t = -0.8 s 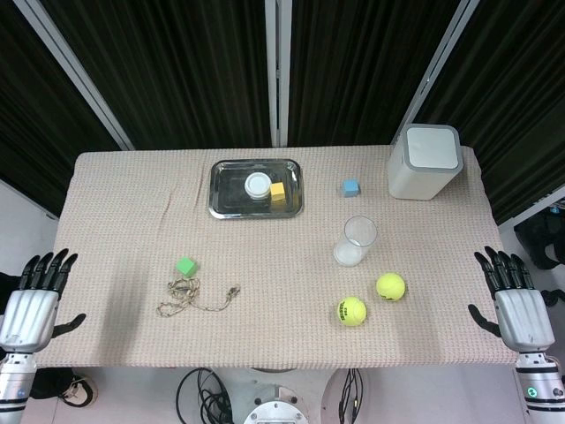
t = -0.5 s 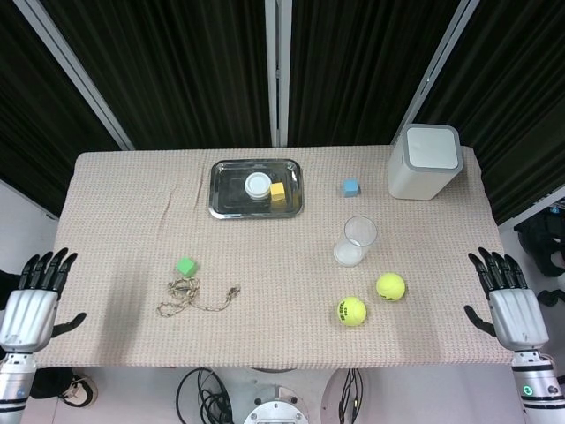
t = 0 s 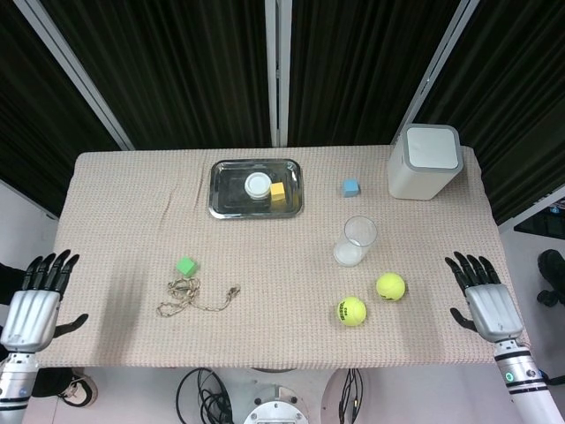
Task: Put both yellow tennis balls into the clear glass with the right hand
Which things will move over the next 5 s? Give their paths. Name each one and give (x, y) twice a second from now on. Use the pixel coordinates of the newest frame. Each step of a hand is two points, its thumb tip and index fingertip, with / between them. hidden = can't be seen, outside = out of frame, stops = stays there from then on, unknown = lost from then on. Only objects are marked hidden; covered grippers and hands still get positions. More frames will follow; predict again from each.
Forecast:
yellow tennis ball: (390, 286) (390, 286) (390, 286) (395, 280) (383, 252) (366, 234) (351, 251) stops
yellow tennis ball: (351, 311) (351, 311) (351, 311) (351, 311) (351, 311) (351, 311) (351, 311) (351, 311) (351, 311) (351, 312) (348, 283)
left robot hand: (87, 315)/(79, 255) (87, 318)/(79, 257) (85, 319)/(78, 258) (83, 320)/(76, 259) (82, 320)/(73, 259) (80, 319)/(71, 258) stops
right robot hand: (451, 309)/(445, 258) (415, 306)/(401, 260) (396, 303)/(381, 268) (397, 294)/(385, 264) (385, 267)/(373, 236) (371, 245)/(359, 207) (364, 257)/(347, 209) (362, 301)/(335, 263) (366, 331)/(338, 298) (360, 329)/(338, 301) (354, 298)/(337, 270)

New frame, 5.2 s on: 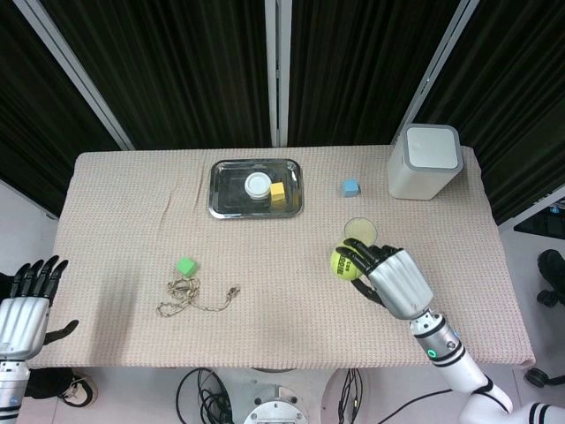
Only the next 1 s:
yellow tennis ball: (347, 262) (364, 221) (359, 235)
right robot hand: (352, 279)/(336, 249) (366, 238)/(355, 205) (369, 247)/(356, 196)

